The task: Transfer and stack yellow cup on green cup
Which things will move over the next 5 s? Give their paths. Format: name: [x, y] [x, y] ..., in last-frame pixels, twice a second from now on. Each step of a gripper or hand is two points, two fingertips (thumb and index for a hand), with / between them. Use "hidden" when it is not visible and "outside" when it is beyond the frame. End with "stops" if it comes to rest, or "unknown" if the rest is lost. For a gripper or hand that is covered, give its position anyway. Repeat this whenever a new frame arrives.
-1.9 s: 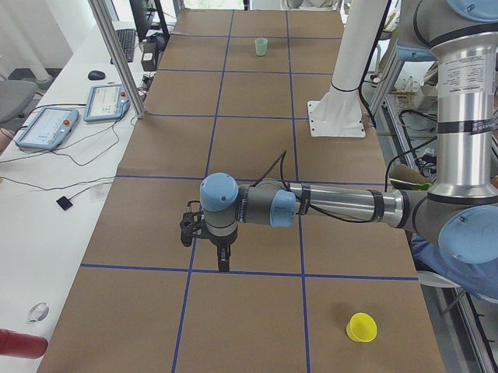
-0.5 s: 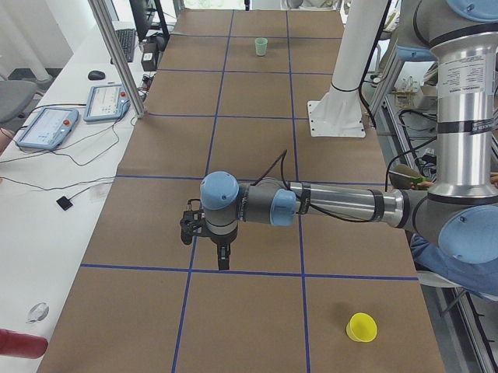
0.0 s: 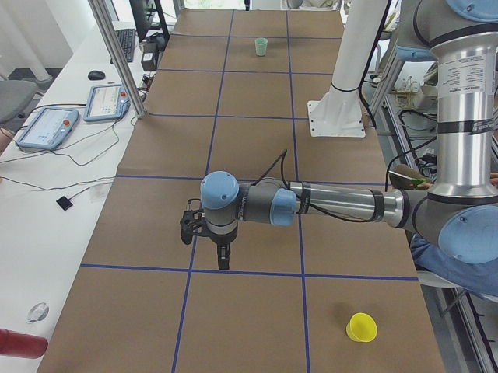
robot's left gripper: [225, 265]/[226, 237] [225, 264]/[225, 236] [226, 258]/[226, 231] [236, 247]/[227, 224] [243, 253]/[227, 236] [268, 266]/[246, 256] [305, 285]/[279, 285] [332, 283]/[307, 292] [347, 284]/[324, 294] [355, 301]/[332, 313] [358, 310]/[335, 322]

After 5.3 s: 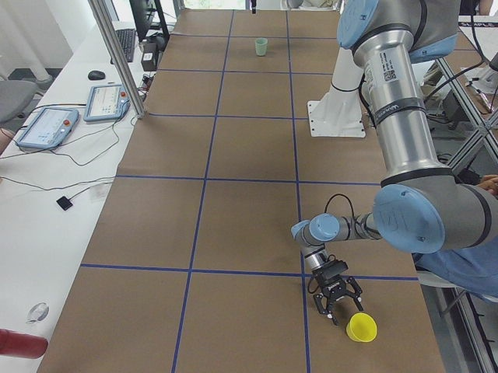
yellow cup: [362, 327] [362, 327] [362, 327] [363, 327] [364, 327] [367, 332] [376, 349] [346, 349] [301, 342] [259, 298] [219, 245]
robot's left gripper: [361, 311]/[339, 325] [368, 316]/[346, 330] [372, 325]/[350, 341] [373, 322]/[352, 338] [375, 325]/[354, 340] [376, 333]/[359, 345] [393, 357]/[374, 369] outside [309, 364]/[287, 356] [260, 330]/[243, 319] [206, 270]/[196, 256]

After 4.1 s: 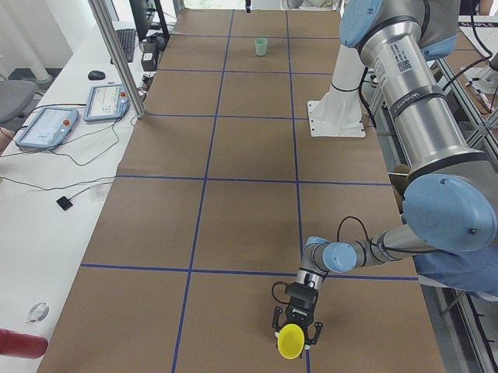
yellow cup: [291, 340] [251, 287] [210, 234] [183, 183] [194, 138] [203, 106] [211, 97] [219, 95] [227, 93] [230, 92] [231, 90]
robot's left gripper: [298, 357]/[277, 347] [248, 321]/[232, 309] [197, 255]/[189, 241] [176, 194]/[174, 181] [181, 139]/[186, 129] [202, 111]/[211, 103] [205, 105]/[216, 100] [211, 100]/[223, 96] [221, 99]/[233, 96] [224, 97]/[237, 94] [225, 96]/[237, 93]
robot's right gripper: [248, 16]/[247, 12] [248, 18]/[247, 13] [245, 18]/[244, 14] [242, 19]/[240, 15] [232, 29]/[229, 25] [229, 45]/[225, 40] [232, 62]/[227, 58] [231, 80]/[227, 78] [229, 81]/[227, 79] [231, 83]/[230, 82] [235, 86]/[233, 85]

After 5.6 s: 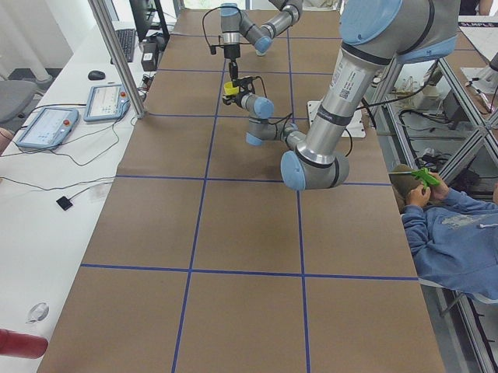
yellow cup: [232, 90] [227, 78] [222, 65] [220, 52] [229, 37] [238, 28] [248, 30] [258, 32] [260, 33] [261, 35] [261, 38]
robot's left gripper: [225, 96]/[238, 93] [225, 97]/[240, 92] [230, 99]/[245, 94] [224, 97]/[239, 91] [200, 125]/[214, 119] [179, 169]/[191, 158] [173, 197]/[182, 181] [176, 209]/[183, 190] [177, 208]/[184, 189] [175, 206]/[183, 187] [174, 205]/[181, 185]
robot's right gripper: [236, 88]/[235, 87] [238, 87]/[237, 87] [227, 69]/[227, 69] [218, 48]/[219, 48] [228, 35]/[228, 35] [240, 24]/[240, 23] [254, 25]/[253, 24] [258, 28]/[258, 28] [260, 31]/[260, 30] stops

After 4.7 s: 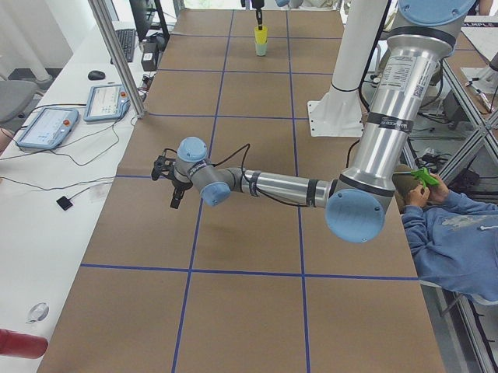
robot's left gripper: [175, 205]/[182, 186] [173, 205]/[180, 185] [164, 219]/[174, 198] [187, 244]/[196, 220] [226, 257]/[231, 230] [241, 268]/[243, 240] [238, 261]/[239, 235] stops
robot's right gripper: [260, 33]/[260, 33] [261, 34]/[260, 32] [258, 31]/[257, 26] [247, 25]/[247, 19] [242, 20]/[243, 13] [241, 19]/[243, 12] [244, 14]/[246, 8] [247, 14]/[249, 8] stops

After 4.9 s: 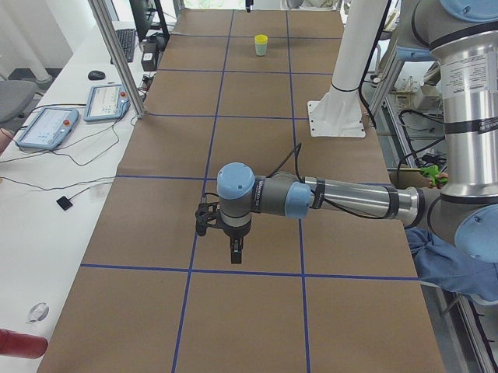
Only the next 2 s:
hand on the right: [438, 174]/[433, 182] [432, 176]/[427, 183] [425, 178]/[421, 184] [420, 180]/[416, 184] [419, 180]/[416, 184]

